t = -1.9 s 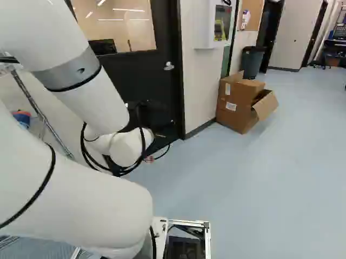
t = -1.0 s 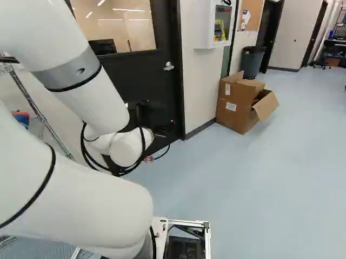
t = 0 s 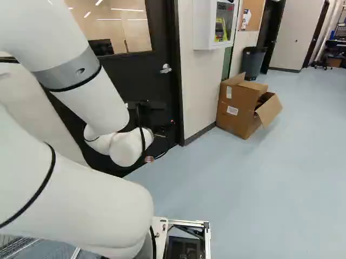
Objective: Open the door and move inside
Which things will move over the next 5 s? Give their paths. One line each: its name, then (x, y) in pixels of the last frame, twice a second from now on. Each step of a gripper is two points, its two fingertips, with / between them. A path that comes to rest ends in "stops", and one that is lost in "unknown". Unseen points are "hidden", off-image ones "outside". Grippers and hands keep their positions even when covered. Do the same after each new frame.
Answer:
black door with window and lever handle: (119, 81) (115, 84) (115, 88) (112, 91) (110, 94) stops
robot gripper: (157, 121)/(174, 124) (157, 121)/(174, 124) (157, 121)/(174, 124) (157, 121)/(174, 124) (157, 121)/(174, 124) (158, 119)/(175, 122) (159, 114)/(176, 117) (161, 110)/(177, 112) (163, 102)/(179, 104) (166, 92)/(181, 94) (166, 81)/(180, 82)

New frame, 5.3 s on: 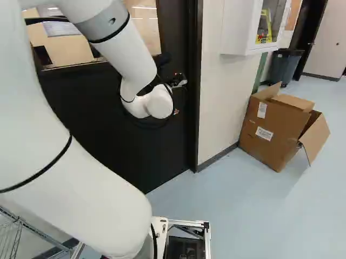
robot gripper: (166, 74)/(180, 76) (165, 70)/(178, 70) (166, 67)/(178, 67) (168, 71)/(178, 71) (169, 75)/(179, 75) (170, 79)/(180, 79) (172, 83)/(182, 83) (172, 85)/(182, 85) (172, 87)/(182, 87) stops

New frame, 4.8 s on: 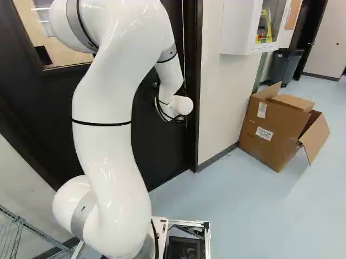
black door with window and lever handle: (106, 96) (104, 95) (102, 94) (99, 94) (97, 93) (96, 93) (96, 93) (96, 93) (94, 92) (91, 92) (89, 91)
robot gripper: (172, 88)/(181, 88) (170, 87)/(179, 87) (167, 86)/(176, 86) (163, 85)/(172, 85) (161, 85)/(169, 85) (160, 85)/(169, 85) (157, 86)/(166, 86) (151, 86)/(160, 86) (148, 87)/(157, 87) (146, 87)/(155, 87) (144, 87)/(152, 87)

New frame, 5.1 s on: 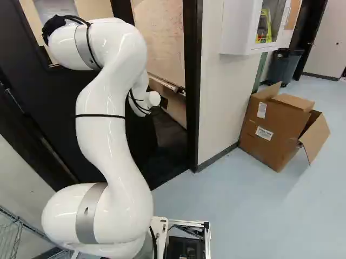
robot gripper: (143, 87)/(152, 87) (147, 90)/(156, 90) (149, 94)/(159, 94) (150, 97)/(160, 98) (149, 101)/(161, 102) (149, 105)/(161, 106) stops

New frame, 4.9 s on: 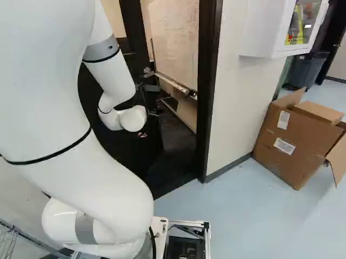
black door with window and lever handle: (90, 96) (92, 98) (94, 100) (95, 101) (95, 101) (95, 101) (95, 101) (95, 101) (94, 101) (90, 100) (85, 99)
robot gripper: (149, 107)/(162, 108) (149, 107)/(162, 108) (149, 107)/(162, 108) (147, 107)/(160, 108) (145, 106)/(158, 108) (141, 107)/(154, 108) (137, 107)/(149, 108) (132, 107)/(144, 108) (127, 106)/(138, 107) (121, 106)/(132, 107) (114, 106)/(125, 107)

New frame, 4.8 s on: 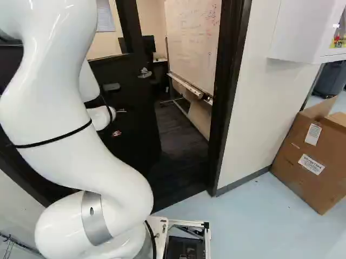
black door with window and lever handle: (87, 99) (82, 99) (76, 98) (69, 98) (62, 98) (57, 99) (53, 100) (49, 101) (47, 101) stops
robot gripper: (117, 106)/(128, 106) (110, 107)/(121, 107) (103, 108)/(113, 108) (96, 108)/(106, 108) (91, 109)/(101, 108) (90, 109)/(100, 108) (91, 108)/(101, 107) (92, 107)/(102, 106) (96, 106)/(106, 106) (101, 106)/(112, 106) (106, 105)/(117, 105)

